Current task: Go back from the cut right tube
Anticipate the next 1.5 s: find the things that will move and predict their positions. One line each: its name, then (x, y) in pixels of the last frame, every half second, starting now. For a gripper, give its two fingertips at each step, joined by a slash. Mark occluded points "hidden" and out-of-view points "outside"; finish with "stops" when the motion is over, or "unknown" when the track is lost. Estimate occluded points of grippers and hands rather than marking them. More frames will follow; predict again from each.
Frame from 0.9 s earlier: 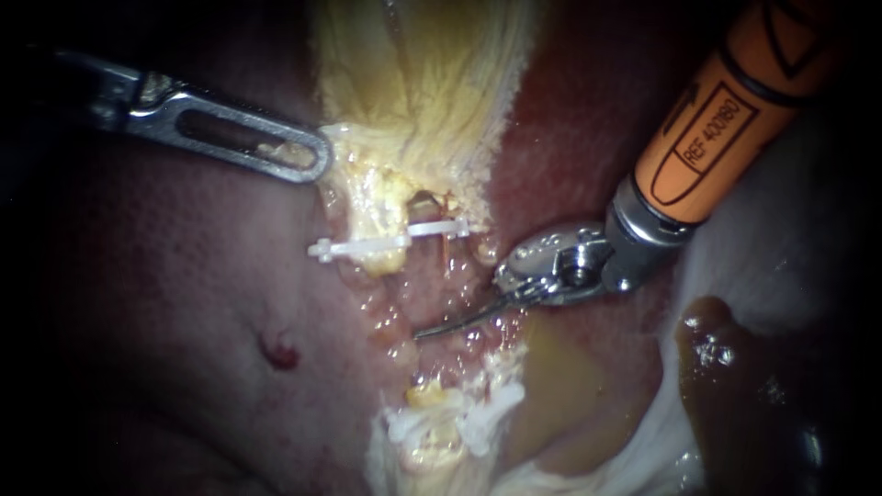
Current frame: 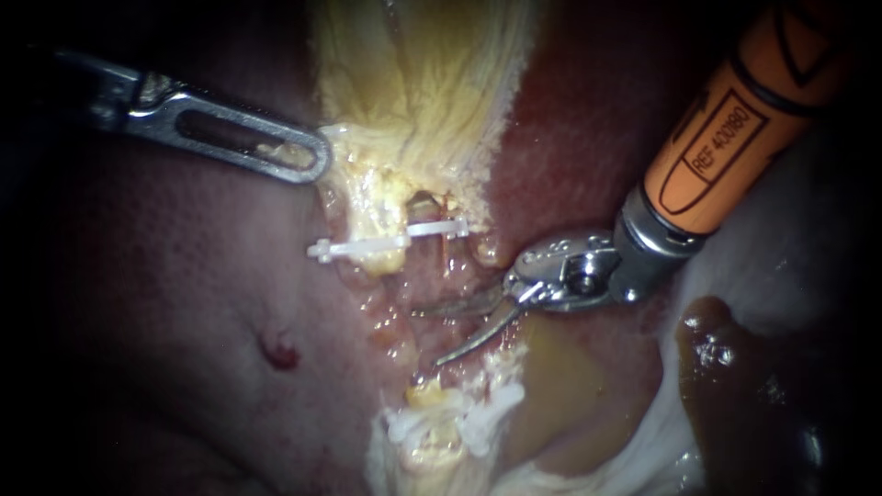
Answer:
white surgical clip: (358, 247) (358, 247) (372, 257) (394, 276)
left gripper: (331, 157)/(325, 164) (328, 157)/(322, 164) (344, 167)/(339, 175) (373, 185)/(368, 193)
right gripper: (412, 313)/(433, 365) (479, 279)/(497, 348) (523, 258)/(536, 334) (551, 244)/(558, 321)

